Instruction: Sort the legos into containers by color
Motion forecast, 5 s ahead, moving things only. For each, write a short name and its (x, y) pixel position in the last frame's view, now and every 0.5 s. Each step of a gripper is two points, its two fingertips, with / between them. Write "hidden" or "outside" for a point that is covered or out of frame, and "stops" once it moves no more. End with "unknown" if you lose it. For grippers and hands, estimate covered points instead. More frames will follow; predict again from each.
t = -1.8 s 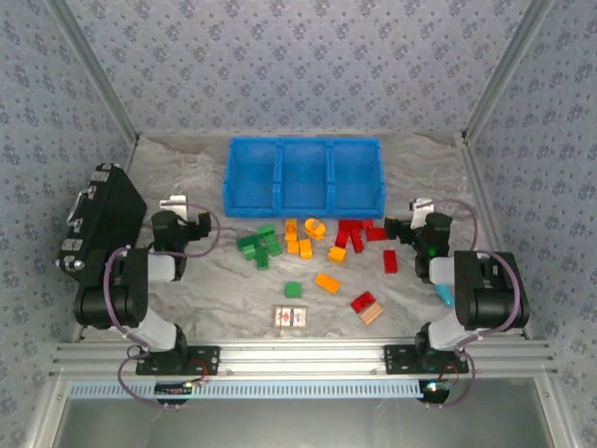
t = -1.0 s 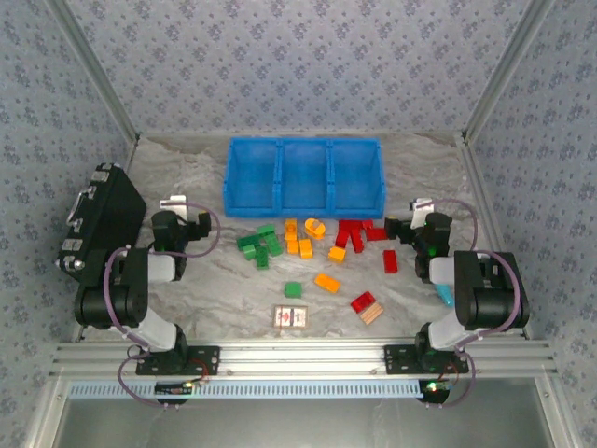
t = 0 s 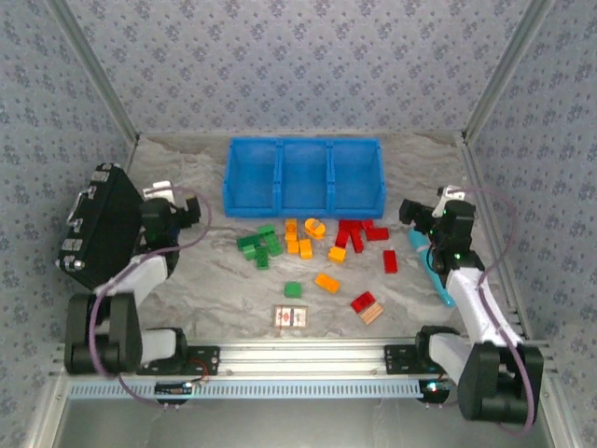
red rectangular lego brick: (390, 261) (390, 261) (390, 261) (390, 261) hidden hidden hidden (348, 192) stops
robot's left gripper: (156, 206)/(189, 200) (160, 185)/(197, 179) (198, 199)/(233, 210) (217, 210)/(249, 230) (220, 211)/(251, 231) (222, 212)/(252, 232) (221, 211)/(251, 231) (220, 210)/(251, 231) (217, 209)/(248, 229) (213, 209)/(244, 230) (212, 209)/(244, 230)
robot's right gripper: (409, 201)/(441, 210) (381, 253)/(406, 265) (382, 269)/(406, 280) (382, 261)/(401, 268) (386, 262)/(396, 264) (368, 211)/(378, 212) (349, 178)/(360, 177) (345, 179)/(361, 178) (358, 216)/(379, 216) (352, 270)/(374, 273) (350, 290)/(377, 293)

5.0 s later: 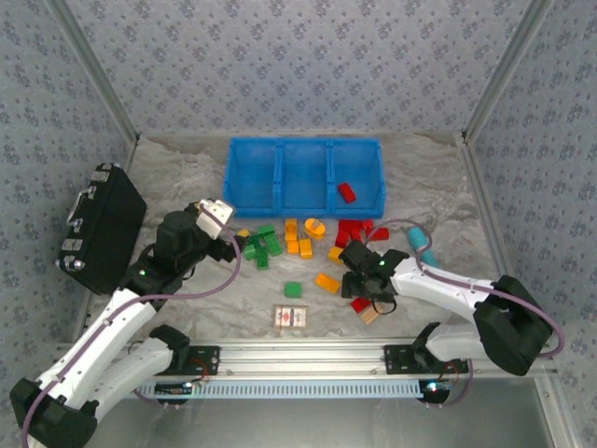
red rectangular lego brick: (363, 301) (363, 304) (361, 304) (356, 292) (356, 242) (352, 207) (360, 203) hidden hidden hidden hidden
robot's left gripper: (212, 209)/(244, 230) (210, 211)/(242, 231) (199, 180)/(235, 202) (201, 187)/(235, 210) (201, 176)/(235, 200) (207, 176)/(239, 201) (207, 184)/(240, 207) (213, 185)/(245, 209) (213, 180)/(246, 203) stops
robot's right gripper: (350, 290)/(377, 293) (355, 297)/(379, 299) (356, 297)/(372, 297) (348, 288)/(360, 288) (346, 240)/(357, 239) (345, 191)/(357, 190) (343, 186)/(363, 184) (349, 184)/(367, 182) (355, 244)/(370, 242) (349, 242)/(364, 241) (353, 241)/(361, 240)

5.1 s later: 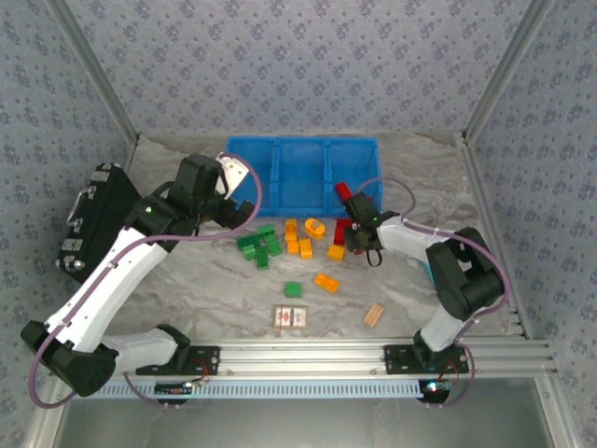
red rectangular lego brick: (356, 243) (352, 222) (348, 202) (348, 196) (351, 199) stops
robot's left gripper: (213, 180)/(246, 203) (213, 183)/(246, 206) (213, 182)/(245, 206) (209, 192)/(241, 216) (208, 196)/(240, 220) (210, 196)/(241, 220) (210, 198)/(241, 222) (210, 200)/(241, 225) (210, 201)/(241, 225) (206, 200)/(238, 224) (202, 201)/(234, 223)
robot's right gripper: (354, 241)/(361, 240) (353, 213)/(360, 213) (345, 179)/(354, 179) (339, 187)/(352, 186) (338, 228)/(359, 224) (325, 249)/(350, 247) (326, 258)/(351, 255) (333, 257)/(350, 255) (330, 251)/(343, 248) (305, 207)/(318, 203) (298, 186)/(309, 183)

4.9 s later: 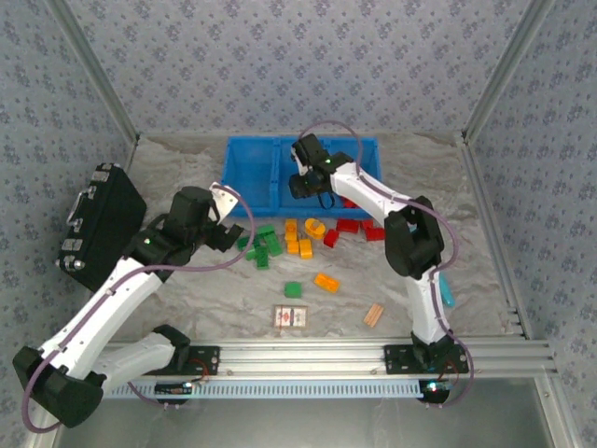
robot's left gripper: (202, 201)/(234, 223) (205, 204)/(237, 225) (218, 232)/(251, 244) (237, 262)/(265, 268) (251, 269)/(272, 273) (261, 263)/(276, 266) (261, 262)/(273, 264) (250, 252)/(260, 253) (229, 213)/(240, 213) (241, 202)/(251, 203) (239, 196)/(255, 198)
robot's right gripper: (298, 190)/(309, 186) (294, 184)/(308, 180) (288, 186)/(307, 180) (296, 185)/(316, 176) (310, 187)/(330, 178) (313, 201)/(331, 192) (324, 211)/(342, 202) (337, 226)/(356, 219) (328, 274)/(346, 265) (322, 277)/(341, 269) (318, 284)/(339, 273)

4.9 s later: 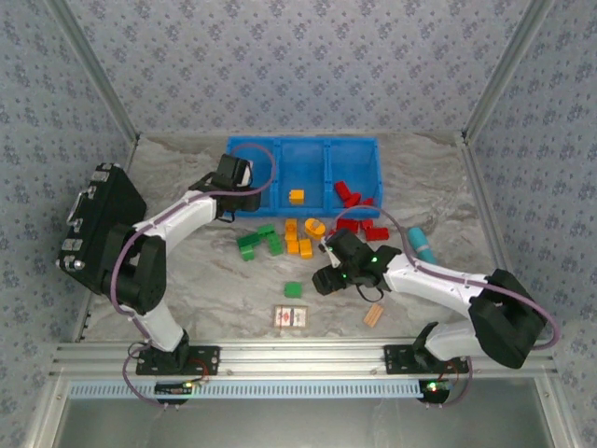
long yellow lego brick: hidden hidden hidden (325, 270) (308, 217) (308, 188) (317, 190) stops
robot's left gripper: (240, 197)/(254, 198) (238, 195)/(255, 197) (208, 191)/(230, 193) (191, 235)/(214, 237) (214, 267)/(236, 269) (242, 281)/(265, 284) (277, 277)/(301, 282) (287, 286)/(310, 293) (286, 295)/(307, 301) (287, 294)/(301, 298) (280, 272)/(293, 277)
robot's right gripper: (319, 282)/(339, 272) (320, 285)/(340, 273) (324, 284)/(336, 276) (321, 275)/(329, 270) (294, 196)/(302, 191) (296, 180)/(306, 175) (298, 180)/(309, 174) (313, 183)/(327, 176) (351, 205)/(368, 198) (359, 208)/(377, 204) (363, 221)/(383, 217)

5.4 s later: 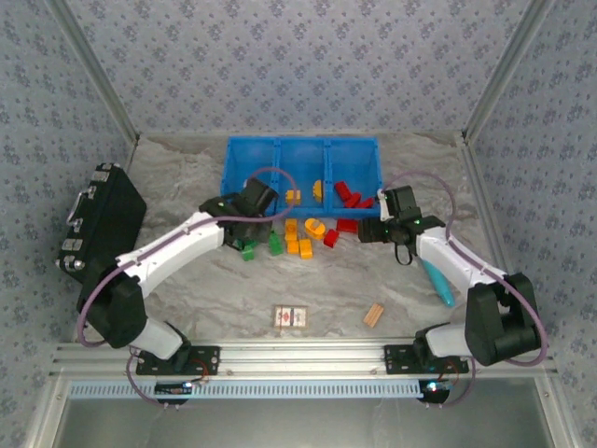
red rectangular lego brick: hidden hidden (377, 234) (377, 234) hidden hidden hidden hidden hidden (345, 187) (344, 190)
robot's left gripper: (249, 225)/(263, 228) (243, 190)/(256, 193) (232, 180)/(248, 183) (234, 179)/(252, 182) (235, 173)/(254, 177) (220, 164)/(242, 168) (197, 187)/(222, 190) (189, 191)/(215, 194) (188, 190)/(215, 194) (197, 229)/(223, 229) (215, 247)/(239, 247)
robot's right gripper: (364, 229)/(390, 227) (366, 235)/(393, 234) (365, 235)/(392, 235) (361, 233)/(388, 233) (364, 234)/(388, 233) (366, 232)/(383, 230) (364, 225)/(381, 223) (352, 184)/(367, 182) (338, 179)/(355, 177) stops

